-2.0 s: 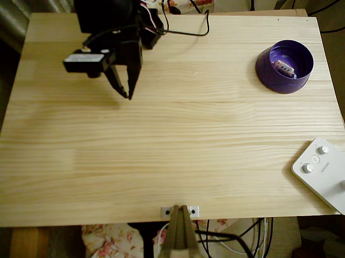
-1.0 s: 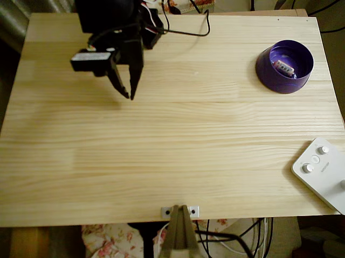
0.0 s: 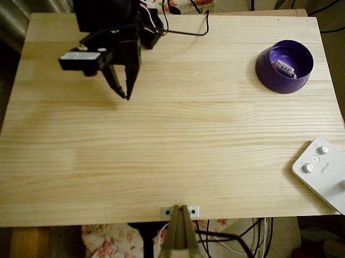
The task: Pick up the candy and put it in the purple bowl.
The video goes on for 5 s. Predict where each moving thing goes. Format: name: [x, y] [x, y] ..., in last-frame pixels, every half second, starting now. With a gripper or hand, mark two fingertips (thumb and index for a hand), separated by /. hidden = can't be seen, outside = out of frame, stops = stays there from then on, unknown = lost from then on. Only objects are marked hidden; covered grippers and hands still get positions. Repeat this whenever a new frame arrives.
wrapped candy: [284, 69] [284, 69] [280, 70] [266, 72] [195, 94] stops
human hand: outside outside outside [258, 66]/[250, 66] [243, 33]/[233, 34] outside outside outside outside outside outside
gripper: [127, 100]/[127, 100] [127, 100]/[127, 100] [127, 100]/[127, 100] [127, 100]/[127, 100] [127, 100]/[127, 100] [127, 100]/[127, 100] [134, 99]/[134, 99] [136, 99]/[136, 99] [138, 99]/[138, 99] [137, 96]/[137, 96] [163, 86]/[159, 89]

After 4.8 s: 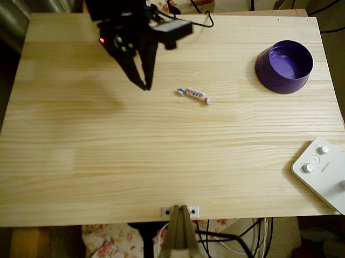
wrapped candy: [195, 95] [195, 95] [195, 95] [195, 95] [195, 95] [194, 94] [218, 78] [274, 45] [297, 37] [301, 42] [285, 63]
gripper: [148, 90]/[148, 91] [184, 83]/[177, 92] [199, 78]/[194, 89] [200, 76]/[194, 87] [196, 90]/[190, 100] [199, 96]/[196, 100] [214, 82]/[212, 87] [280, 41]/[279, 47] [305, 27]/[304, 33] [309, 36]/[307, 43] [307, 41]/[305, 49]

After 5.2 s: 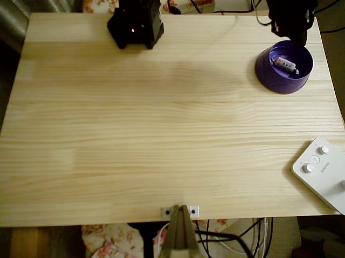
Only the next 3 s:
gripper: [305, 46]/[305, 46] [264, 76]/[264, 76] [215, 109]/[215, 109] [137, 116]/[137, 116] [106, 101]/[106, 101] [110, 102]/[110, 102] [113, 103]/[113, 103]

